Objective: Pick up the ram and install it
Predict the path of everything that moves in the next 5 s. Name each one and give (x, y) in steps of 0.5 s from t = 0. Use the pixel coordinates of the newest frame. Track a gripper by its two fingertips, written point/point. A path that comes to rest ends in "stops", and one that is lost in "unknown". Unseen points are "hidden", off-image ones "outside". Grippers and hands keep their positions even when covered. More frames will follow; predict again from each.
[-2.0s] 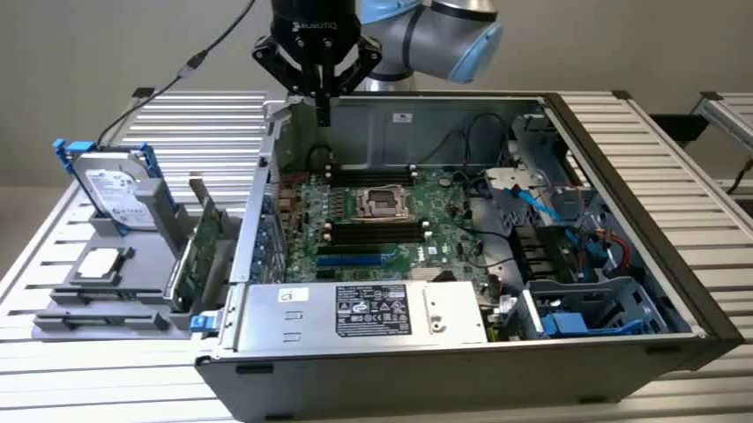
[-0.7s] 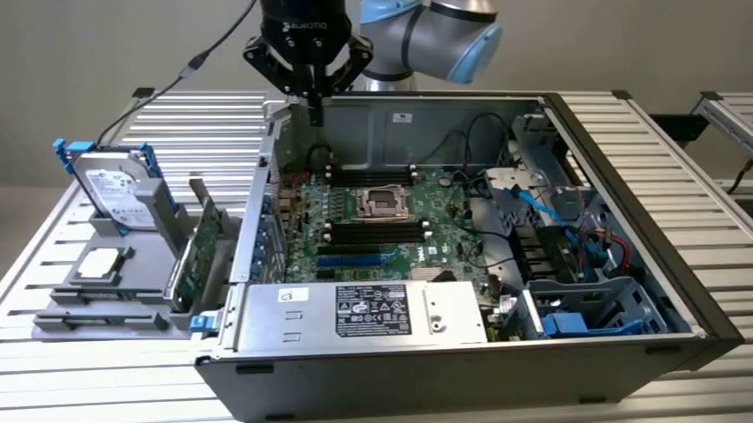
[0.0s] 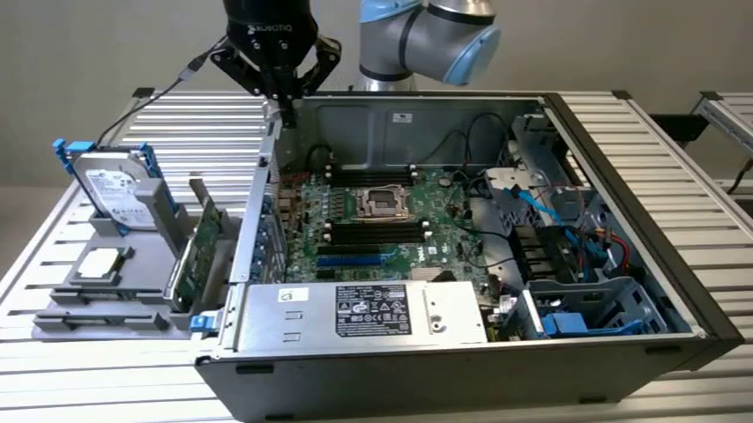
gripper: (287, 124)/(286, 124) (267, 126)/(267, 126) (250, 129)/(249, 129) (233, 134)/(233, 134) (217, 138)/(216, 138) (200, 142)/(199, 142) (183, 148)/(182, 148) (163, 154)/(163, 154) (146, 162)/(145, 162) (128, 170)/(128, 170) (113, 178)/(112, 178)

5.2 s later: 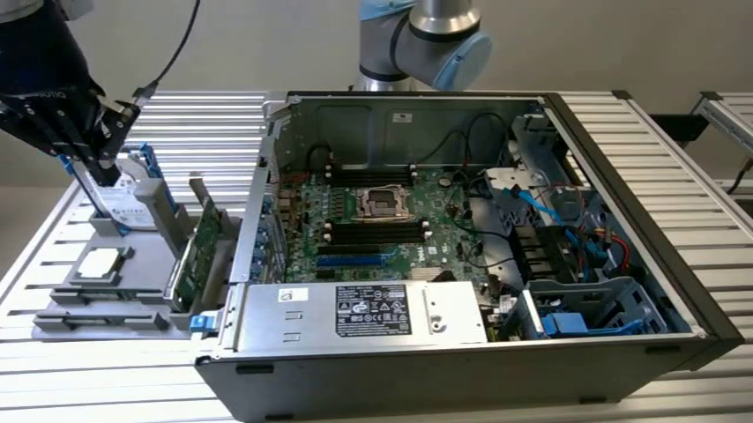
gripper: (108, 182)/(107, 182) (95, 193)/(94, 193) (82, 203)/(82, 203) (78, 207)/(77, 207) (78, 207)/(77, 207) (78, 207)/(77, 207) (77, 207)/(77, 206) (73, 206)/(73, 206) stops

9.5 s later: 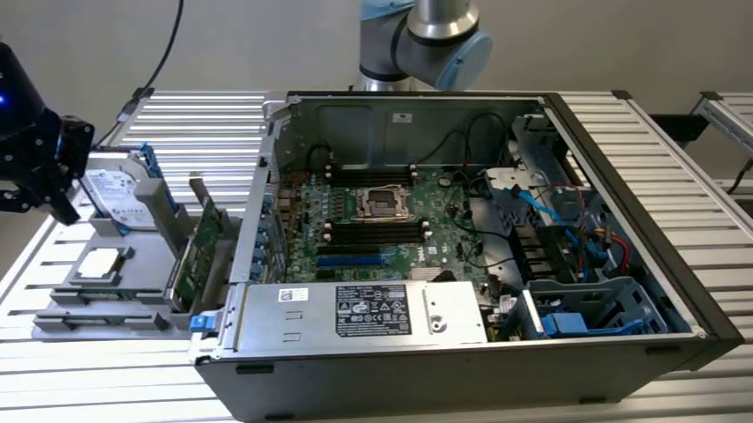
gripper: (68, 219)/(67, 219) (69, 221)/(68, 222) (69, 224)/(69, 224) (70, 226)/(70, 226) (70, 227)/(70, 227) (71, 225)/(67, 230) (75, 226)/(64, 240) (75, 236)/(64, 250) (76, 245)/(65, 260) (77, 254)/(67, 269) (77, 263)/(68, 279)

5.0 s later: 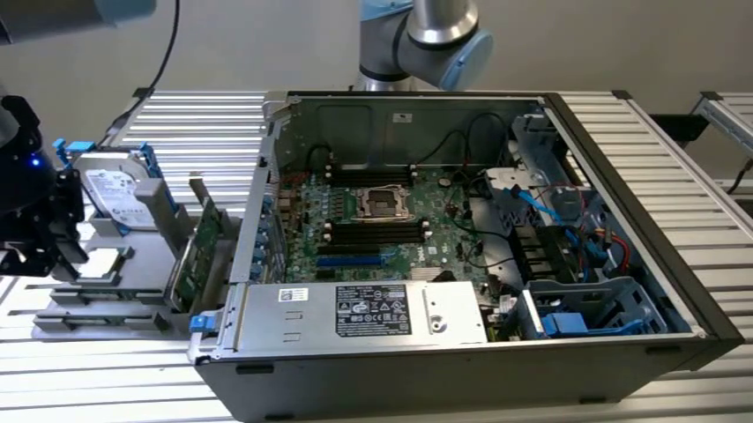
gripper: (77, 263)/(68, 279) (77, 273)/(68, 289) (78, 284)/(69, 300) (82, 289)/(74, 305) (86, 293)/(78, 309) (90, 297)/(82, 313) (94, 301)/(87, 317) (98, 304)/(91, 320) (103, 308)/(96, 324) (106, 312)/(100, 327) (107, 313)/(101, 328)

